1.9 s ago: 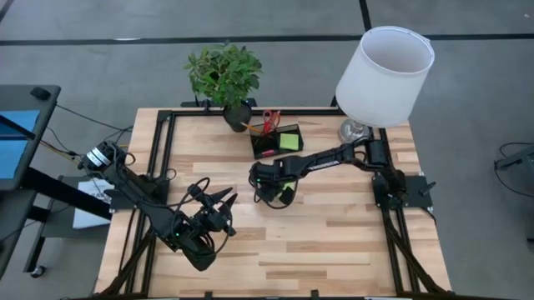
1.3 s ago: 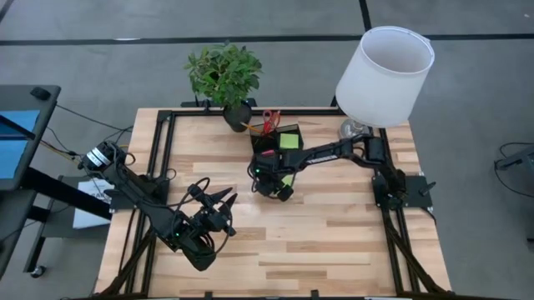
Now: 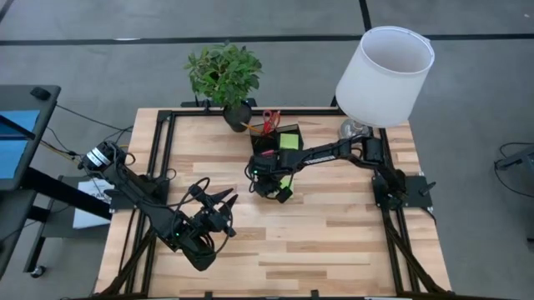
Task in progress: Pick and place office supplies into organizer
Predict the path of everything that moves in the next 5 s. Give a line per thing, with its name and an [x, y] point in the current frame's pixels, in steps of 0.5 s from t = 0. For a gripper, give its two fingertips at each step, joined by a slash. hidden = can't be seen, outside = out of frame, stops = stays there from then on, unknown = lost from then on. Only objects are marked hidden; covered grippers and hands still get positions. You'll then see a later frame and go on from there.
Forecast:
robot's right gripper: [267, 188]/[265, 186] [268, 190]/[262, 183] [264, 182]/[264, 181] [266, 174]/[266, 174] [257, 154]/[257, 154] [261, 147]/[261, 147] [264, 153]/[262, 146] [270, 149]/[266, 139] [276, 176]/[274, 164] [299, 199]/[297, 189] [293, 199]/[292, 191]

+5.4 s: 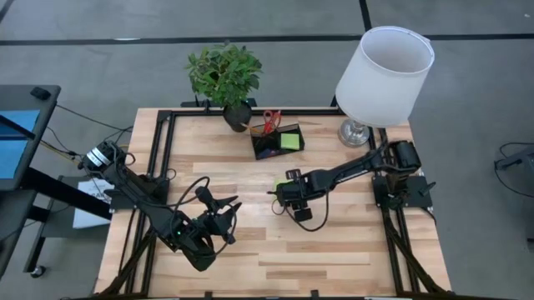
green sticky note pad: [284, 188] [284, 188] [284, 186] [285, 183] [283, 185] [283, 182] hidden hidden hidden hidden [285, 168]
robot's right gripper: [291, 201]/[289, 193] [290, 200]/[289, 194] [291, 194]/[291, 194] [290, 190]/[290, 189] [283, 204]/[282, 197] [283, 197]/[282, 187] [282, 202]/[281, 191] [283, 197]/[283, 187] [285, 195]/[285, 185] [286, 185]/[286, 184] [290, 181]/[290, 181]

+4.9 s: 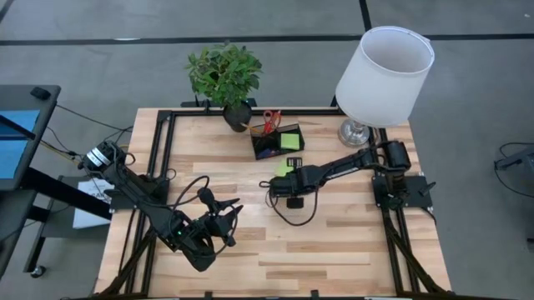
green sticky note pad: [285, 170] [285, 162] [288, 147] [289, 137] stops
robot's left gripper: [240, 199]/[242, 204] [240, 200]/[243, 206] [240, 200]/[243, 206] [240, 200]/[243, 206] [240, 200]/[243, 206] [240, 200]/[243, 205] [240, 200]/[243, 205] [240, 200]/[243, 205] [240, 200]/[243, 205] [237, 193]/[240, 199] [218, 171]/[221, 177]
robot's right gripper: [290, 180]/[290, 180] [288, 176]/[288, 176] [295, 155]/[295, 155] [295, 145]/[295, 145] [294, 145]/[294, 145] [296, 145]/[296, 145] [295, 148]/[294, 147] [296, 149]/[294, 142] [297, 147]/[294, 136] [296, 138]/[293, 127] [303, 148]/[304, 132]

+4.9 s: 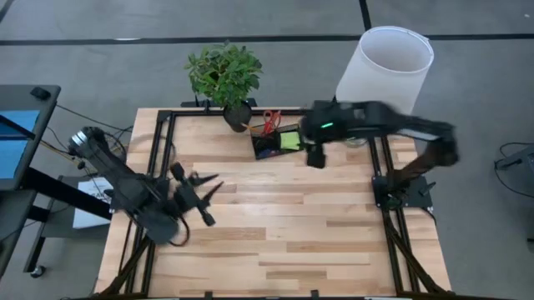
robot's left gripper: [220, 174]/[224, 180] [213, 185]/[213, 193] [202, 187]/[201, 194] [209, 190]/[208, 197] [210, 191]/[209, 197] [211, 186]/[212, 192] [214, 188]/[215, 194] [214, 192]/[214, 198] stops
robot's right gripper: [297, 145]/[299, 131] [358, 168]/[351, 150] [348, 186]/[343, 171] [341, 180]/[340, 167] [338, 174]/[340, 162] [338, 179]/[339, 167] stops

